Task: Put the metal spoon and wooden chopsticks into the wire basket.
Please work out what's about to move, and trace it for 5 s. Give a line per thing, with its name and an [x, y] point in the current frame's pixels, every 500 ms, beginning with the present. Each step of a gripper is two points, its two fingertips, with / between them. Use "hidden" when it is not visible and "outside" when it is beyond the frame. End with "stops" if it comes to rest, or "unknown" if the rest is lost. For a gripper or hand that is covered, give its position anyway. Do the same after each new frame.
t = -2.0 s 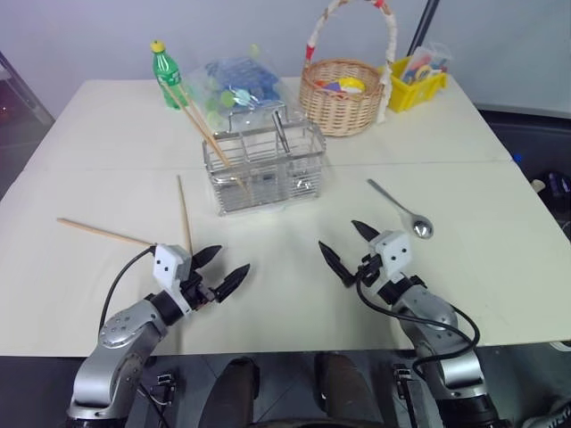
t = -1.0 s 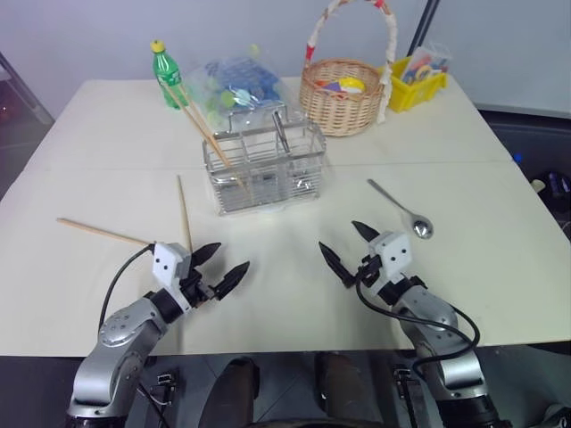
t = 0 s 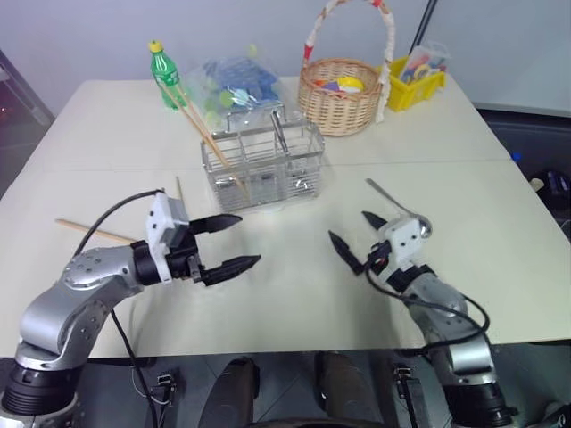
metal spoon: [401, 209] [401, 209] [401, 209] [401, 209] [401, 208] [399, 198] [402, 160] [363, 34] [299, 59] [279, 72] [276, 88]
left gripper: [243, 218]/[261, 256] [249, 222]/[265, 262] [247, 218]/[267, 257] [243, 218]/[266, 254] [242, 213]/[266, 248] [244, 207]/[267, 242] [244, 202]/[266, 236] [224, 191]/[249, 222] [216, 193]/[244, 224] [211, 196]/[241, 224] [204, 196]/[236, 223]
right gripper: [328, 231]/[361, 211] [376, 211]/[405, 191] [377, 211]/[399, 192] [385, 206]/[408, 191] [386, 207]/[402, 193] [391, 197]/[397, 191] [398, 160]/[403, 152] [358, 29]/[366, 26] [293, 52]/[301, 50] [276, 76]/[282, 74] [268, 77]/[280, 73]

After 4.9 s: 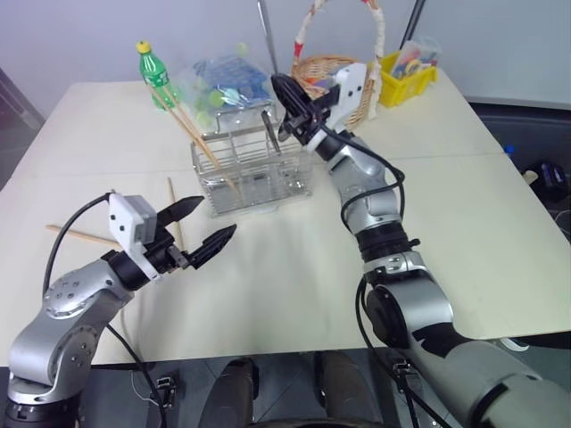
metal spoon: [274, 73] [282, 150] [282, 150] [287, 150] stops
left gripper: [204, 197]/[236, 224] [203, 191]/[236, 218] [172, 193]/[210, 215] [142, 211]/[184, 218] [116, 218]/[161, 217] [92, 227]/[139, 219] [75, 237]/[121, 219] [77, 248]/[114, 223] [83, 250]/[111, 220] [84, 248]/[106, 219] [87, 247]/[101, 227]
right gripper: [271, 76]/[277, 74] [254, 82]/[290, 68] [284, 83]/[321, 60] [313, 204]/[338, 169] [331, 253]/[345, 207] [335, 278]/[343, 227] [334, 283]/[345, 238] [329, 284]/[342, 240] [325, 283]/[340, 239] [323, 281]/[338, 238] [321, 279]/[338, 237]

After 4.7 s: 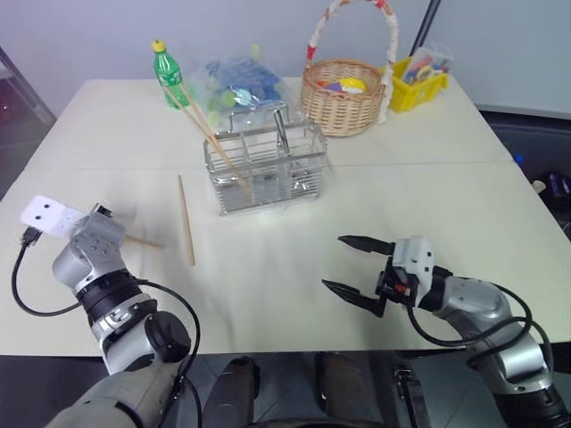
wooden chopstick: [110, 234] [104, 243] [98, 250] [93, 136] [106, 45] [184, 51] [211, 80] [227, 128] stops
left gripper: [85, 247]/[104, 219] [88, 247]/[99, 233] [89, 248]/[94, 243] [83, 112]/[89, 109] [95, 2]/[103, 1] [171, 10]/[179, 10] [204, 54]/[214, 53] [205, 69]/[241, 70] [131, 89]/[173, 86] [80, 117]/[128, 111] [125, 177]/[168, 167]
right gripper: [321, 280]/[337, 238] [321, 278]/[338, 237] [321, 278]/[338, 236] [324, 258]/[346, 218] [325, 238]/[353, 201] [325, 220]/[359, 186] [327, 214]/[362, 182] [327, 211]/[363, 180] [329, 223]/[359, 187] [330, 233]/[354, 192] [328, 236]/[351, 195]

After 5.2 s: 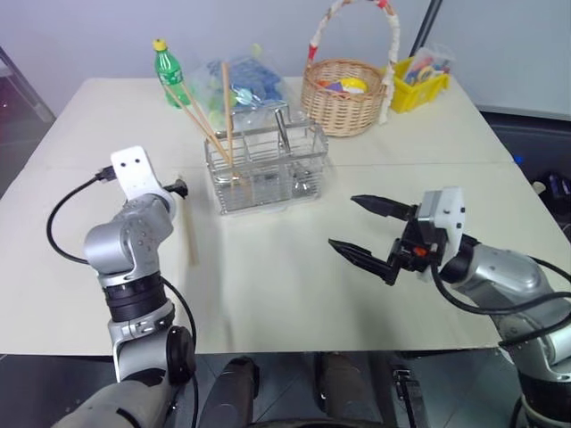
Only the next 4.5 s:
wooden chopstick: [186, 220] [184, 220] [186, 219] [157, 190] [128, 160] [107, 76] [191, 39] [220, 59] [227, 82] [242, 120]
left gripper: [139, 193]/[181, 181] [152, 216]/[186, 208] [162, 224]/[187, 218] [140, 193]/[159, 189] [118, 161]/[130, 159] [104, 88]/[112, 86] [187, 30]/[193, 29] [218, 43]/[224, 42] [226, 107]/[232, 108] [211, 103]/[237, 110]
right gripper: [327, 240]/[350, 198] [327, 248]/[349, 206] [324, 251]/[346, 210] [326, 251]/[349, 210] [329, 251]/[352, 209] [330, 250]/[354, 208] [319, 230]/[348, 192] [313, 222]/[345, 186] [313, 223]/[344, 188] [313, 225]/[342, 189]

